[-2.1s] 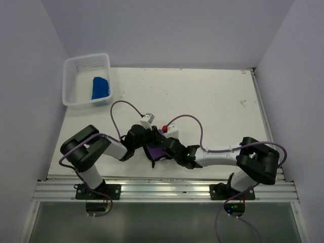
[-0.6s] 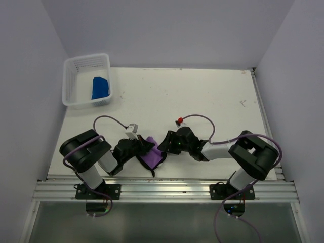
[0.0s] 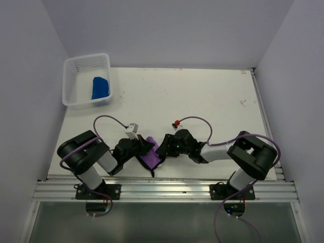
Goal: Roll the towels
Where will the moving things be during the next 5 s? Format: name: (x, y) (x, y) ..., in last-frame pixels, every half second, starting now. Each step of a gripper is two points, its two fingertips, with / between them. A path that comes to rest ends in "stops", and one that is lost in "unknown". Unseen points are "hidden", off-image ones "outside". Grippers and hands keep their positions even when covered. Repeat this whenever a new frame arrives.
purple towel with black trim: (151, 154) (150, 154) (152, 158) (155, 159) (155, 160) (153, 163) (152, 167) stops
robot's left gripper: (154, 143)/(154, 143) (154, 143)/(154, 143) (155, 142)/(155, 142) (154, 140)/(154, 140) (151, 136)/(151, 136) (156, 136)/(156, 136) (159, 146)/(159, 146) (158, 156)/(158, 156) (157, 157)/(157, 157) (157, 156)/(157, 156) (156, 154)/(156, 154)
robot's right gripper: (156, 152)/(161, 153) (158, 154)/(159, 154) (161, 156)/(162, 155) (166, 158)/(167, 157) (166, 161)/(167, 160) (160, 166)/(160, 165) (158, 168)/(159, 167) (158, 169)/(158, 168) (158, 170)/(159, 166) (160, 169)/(164, 163) (169, 166)/(176, 159)

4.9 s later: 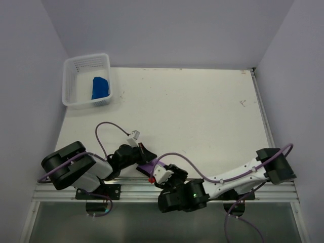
purple towel with black trim: (152, 169) (152, 168) (151, 168) (150, 168) (149, 169) (154, 165) (157, 163) (157, 164) (155, 165) stops
robot's left gripper: (156, 155)/(156, 155) (155, 151)/(155, 151) (155, 151)/(155, 151) (154, 151)/(154, 151) (155, 151)/(155, 151) (157, 150)/(157, 150) (162, 146)/(162, 146) (159, 151)/(159, 151) (157, 152)/(157, 152) stops
robot's right gripper: (166, 173)/(173, 164) (167, 156)/(174, 155) (157, 161)/(163, 161) (154, 168)/(161, 166) (157, 170)/(157, 170) (163, 168)/(163, 167) (164, 161)/(164, 161) (162, 162)/(164, 160) (159, 163)/(167, 155) (164, 153)/(172, 152) (157, 159)/(164, 159)

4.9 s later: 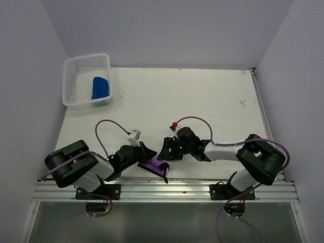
purple towel with black trim: (154, 165) (153, 165) (151, 165) (149, 166) (154, 160) (155, 157) (155, 155) stops
robot's left gripper: (156, 152)/(156, 152) (156, 152)/(156, 152) (155, 152)/(155, 152) (153, 152)/(153, 152) (146, 139)/(149, 139) (147, 142)/(153, 142) (147, 141)/(154, 141) (147, 142)/(154, 142) (146, 146)/(155, 148) (149, 149)/(157, 150) (151, 149)/(158, 150)
robot's right gripper: (157, 159)/(165, 159) (154, 164)/(160, 163) (151, 166)/(157, 165) (153, 168)/(154, 167) (158, 166)/(160, 165) (158, 162)/(160, 160) (156, 158)/(157, 157) (157, 159)/(158, 157) (156, 156)/(157, 155) (155, 156)/(156, 155) (158, 158)/(159, 156)

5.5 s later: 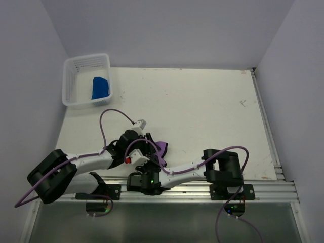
purple towel with black trim: (158, 154) (157, 154) (156, 154) (151, 148) (145, 135) (125, 114) (95, 88) (79, 79) (87, 88) stops
robot's left gripper: (153, 148)/(160, 148) (156, 149)/(156, 149) (152, 148)/(152, 148) (147, 145)/(147, 145) (142, 137)/(142, 137) (123, 108)/(123, 108) (86, 77)/(86, 77) (75, 68)/(75, 68) (85, 82)/(85, 82) (84, 84)/(85, 84) (79, 83)/(90, 85)
robot's right gripper: (154, 156)/(155, 155) (153, 158)/(157, 155) (154, 160)/(162, 156) (155, 161)/(165, 156) (158, 161)/(168, 156) (168, 150)/(178, 146) (175, 144)/(185, 142) (181, 141)/(190, 140) stops

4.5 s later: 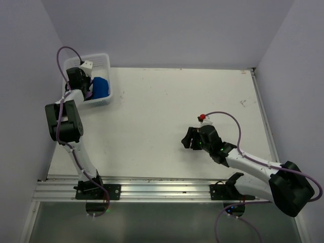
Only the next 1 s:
robot's left gripper: (85, 84)/(85, 84) (79, 83)/(89, 85) (71, 77)/(86, 77)
robot's right gripper: (182, 141)/(191, 141) (182, 140)/(191, 140) (181, 115)/(195, 117)

